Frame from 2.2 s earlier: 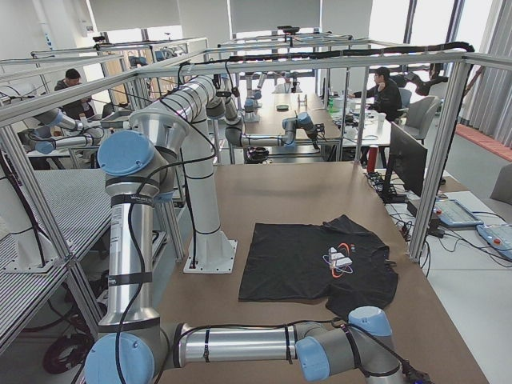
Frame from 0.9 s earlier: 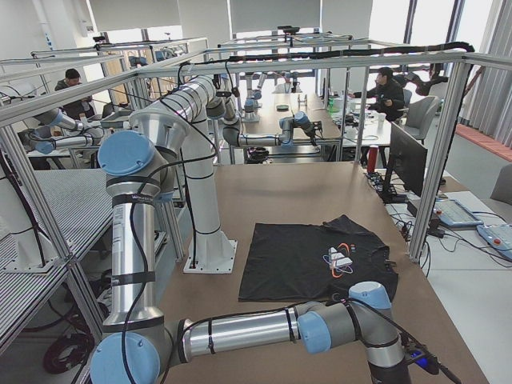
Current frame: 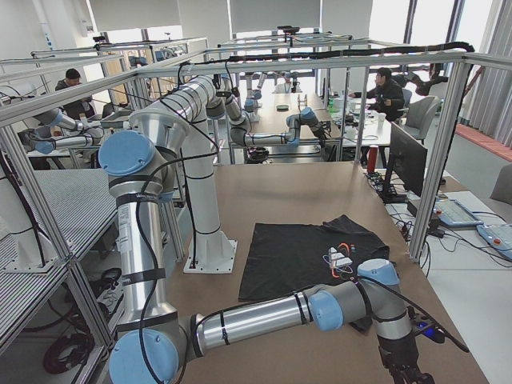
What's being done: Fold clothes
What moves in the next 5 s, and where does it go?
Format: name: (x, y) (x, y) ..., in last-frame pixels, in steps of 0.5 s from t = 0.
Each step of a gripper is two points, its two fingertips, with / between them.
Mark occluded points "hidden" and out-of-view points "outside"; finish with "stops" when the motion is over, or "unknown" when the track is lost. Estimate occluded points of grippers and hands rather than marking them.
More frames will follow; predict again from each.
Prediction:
left gripper: (322, 150)/(325, 149) (330, 157)/(333, 156) (337, 171)/(340, 170) (344, 186)/(347, 185) (347, 196)/(350, 195) (349, 203)/(352, 202) stops
right gripper: outside (430, 382)/(442, 378) (423, 367)/(433, 361) (413, 348)/(422, 340) (402, 344)/(410, 337) (390, 347)/(396, 341) (378, 344)/(384, 339) (370, 343)/(375, 338) (365, 337)/(370, 333) (364, 325)/(368, 322) (364, 314)/(367, 312)

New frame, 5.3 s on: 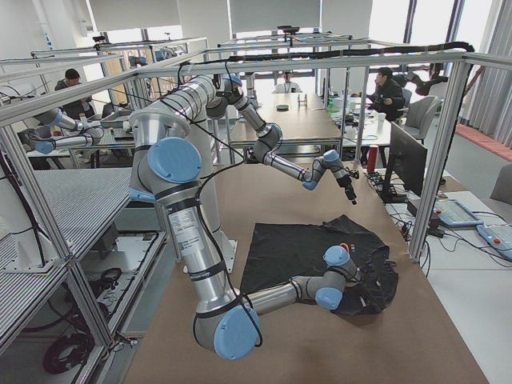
left gripper: (353, 205)/(356, 203) (353, 205)/(356, 204) (353, 205)/(357, 204) (354, 206)/(357, 204) (354, 206)/(357, 204) (350, 210)/(353, 208) (346, 214)/(349, 212) (342, 216)/(346, 215) stops
right gripper: (363, 306)/(366, 305) (360, 285)/(363, 283) (357, 264)/(360, 262) (358, 255)/(360, 253) (361, 254)/(363, 252) (364, 260)/(367, 259) (368, 267)/(370, 265) (369, 270)/(371, 269) (369, 271)/(371, 269) stops

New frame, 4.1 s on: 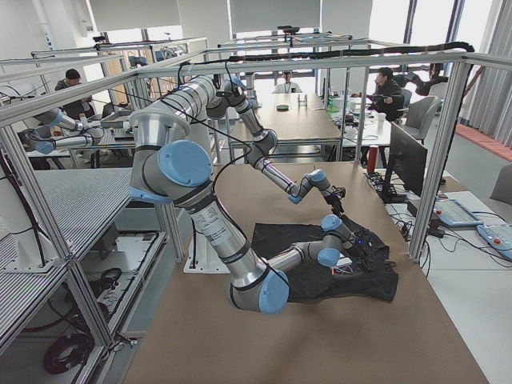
left gripper: (339, 218)/(342, 217) (340, 218)/(342, 217) (341, 218)/(343, 217) (343, 218)/(345, 217) (346, 218)/(347, 218) (348, 231)/(350, 230) (350, 231)/(352, 230) (351, 231)/(354, 229) (353, 230)/(356, 229) (342, 222)/(346, 221) (331, 214)/(335, 213)
right gripper: (369, 271)/(371, 270) (368, 273)/(370, 271) (366, 274)/(369, 273) (366, 275)/(369, 273) (366, 275)/(369, 274) (366, 275)/(369, 274) (365, 274)/(369, 272) (364, 274)/(368, 270) (363, 273)/(368, 269) (352, 275)/(356, 270) (340, 276)/(344, 272)

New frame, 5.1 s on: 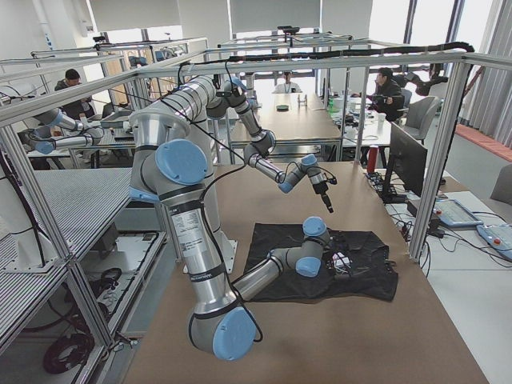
left gripper: (330, 213)/(334, 212) (313, 204)/(316, 202) (303, 199)/(307, 198) (301, 198)/(305, 197) (301, 198)/(305, 196) (298, 199)/(302, 197) (294, 200)/(297, 198) (284, 206)/(287, 205) (273, 214)/(276, 213) (262, 222)/(265, 220) (258, 224)/(261, 222)
right gripper: (338, 277)/(342, 272) (299, 292)/(303, 287) (269, 298)/(273, 293) (253, 299)/(257, 294) (248, 302)/(252, 297) (248, 301)/(251, 298) (249, 299)/(251, 298) (252, 298)/(254, 296) (255, 296)/(257, 294) stops

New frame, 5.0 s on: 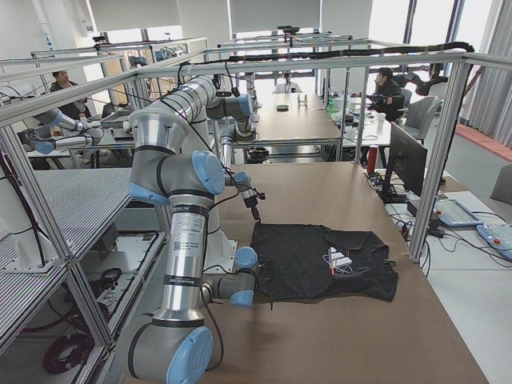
black t-shirt: (318, 263) (318, 263) (318, 263) (308, 261) (298, 258) (288, 256) (295, 258) (302, 260) (307, 261) (312, 261) (317, 261)
left gripper: (258, 224)/(261, 222) (258, 224)/(260, 223) (257, 223)/(259, 222) (254, 212)/(256, 212) (250, 201)/(253, 200) (248, 190)/(250, 190) (260, 193)/(262, 193) (272, 197)/(274, 197) (286, 199)/(289, 199) (302, 199)/(304, 199) (317, 200)/(320, 199)
right gripper: (258, 294)/(261, 293) (258, 294)/(261, 292) (258, 293)/(261, 291) (249, 286)/(252, 284) (239, 278)/(241, 276) (230, 271)/(232, 269) (251, 281)/(254, 279) (273, 291)/(275, 289) (292, 291)/(294, 290) (309, 287)/(312, 285) (327, 282)/(329, 281)

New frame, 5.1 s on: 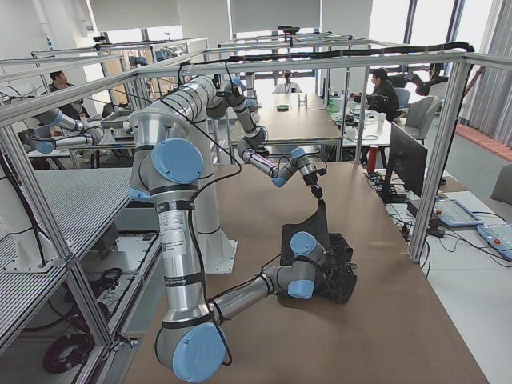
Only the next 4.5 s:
right gripper: (330, 282)/(332, 280) (334, 280)/(337, 278) (339, 279)/(341, 277) (334, 280)/(337, 278) (327, 282)/(333, 279) (316, 288)/(322, 284) (301, 299)/(307, 295) (295, 301)/(299, 298) (287, 294)/(290, 292) (276, 284)/(279, 283)

